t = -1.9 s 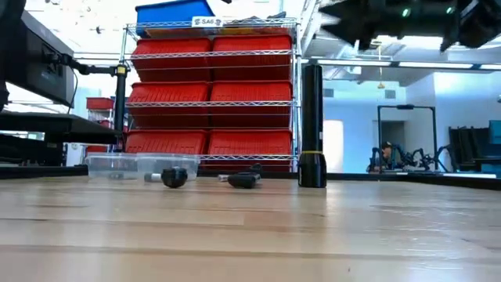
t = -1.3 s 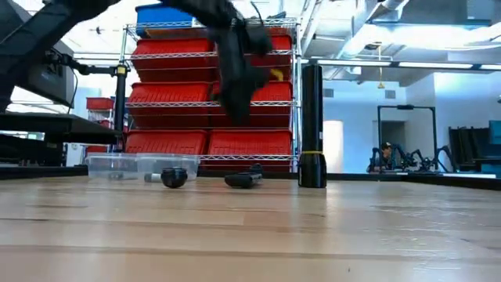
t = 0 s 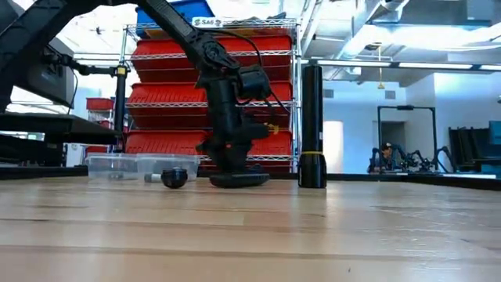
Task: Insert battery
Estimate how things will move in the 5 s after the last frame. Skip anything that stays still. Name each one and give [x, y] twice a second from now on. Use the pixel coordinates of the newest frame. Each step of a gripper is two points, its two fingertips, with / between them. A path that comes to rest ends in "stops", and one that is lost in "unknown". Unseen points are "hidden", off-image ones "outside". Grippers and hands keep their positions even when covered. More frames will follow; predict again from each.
left gripper: [231, 179]/[240, 178] [236, 144]/[242, 142] [242, 92]/[248, 89] outside outside outside outside outside outside outside outside

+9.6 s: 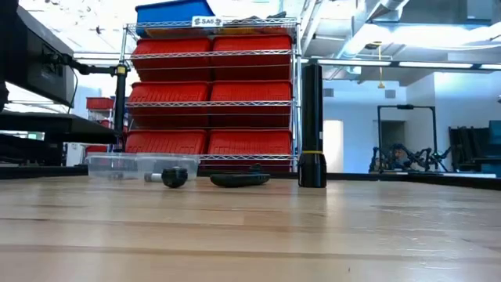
left gripper: outside outside [245, 20]/[248, 18] [236, 36]/[240, 34] outside outside outside outside outside outside outside

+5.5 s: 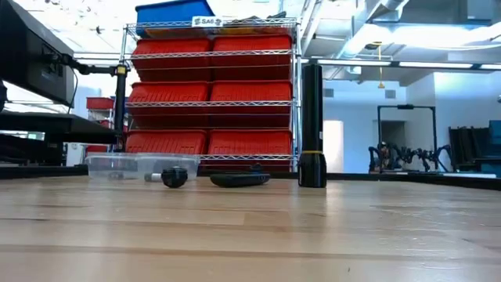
black flashlight body: [312, 127] [312, 127] [312, 127] [312, 127] [312, 127] [312, 127] [312, 127] [319, 96] [326, 66] [329, 19] [327, 22]
left gripper: outside outside outside [261, 70]/[269, 56] [274, 112]/[282, 100] [294, 127]/[295, 121] [315, 133]/[307, 134] [326, 104]/[319, 104] [337, 74]/[331, 74] [344, 16]/[335, 19] [342, 19]/[334, 22]

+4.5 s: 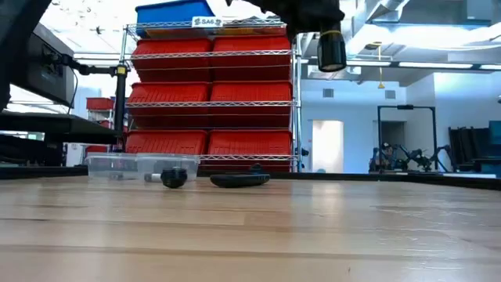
black flashlight body: [329, 19] [327, 22] [328, 20] [329, 18] [330, 9] [335, 3] stops
left gripper: [344, 16]/[335, 19] [342, 19]/[334, 22] [343, 16]/[335, 19] [343, 13]/[335, 17] [342, 2]/[333, 5] outside outside outside [344, 0]/[335, 2] stops

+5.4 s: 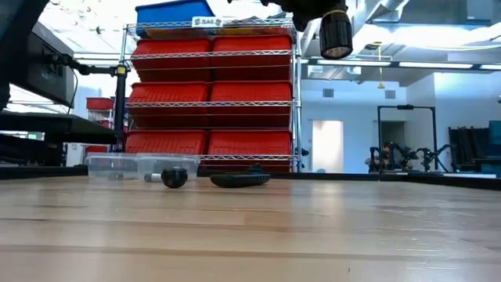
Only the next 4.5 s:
black flashlight body: [333, 6] [325, 25] [325, 25] [325, 26] [324, 27] [324, 28] [323, 26] [320, 27] [321, 25] [322, 23]
silver battery: hidden hidden hidden hidden hidden hidden hidden hidden [387, 96] [399, 146]
left gripper: [345, 0]/[336, 2] [341, 23]/[332, 27] [341, 24]/[332, 27] [340, 27]/[332, 29] [339, 29]/[331, 31] [339, 30]/[331, 32] [338, 28]/[330, 30] [333, 29]/[326, 31] [333, 25]/[326, 28] [335, 23]/[327, 26]
right gripper: outside outside outside outside outside outside outside outside [374, 94]/[381, 92] [384, 148]/[392, 146]

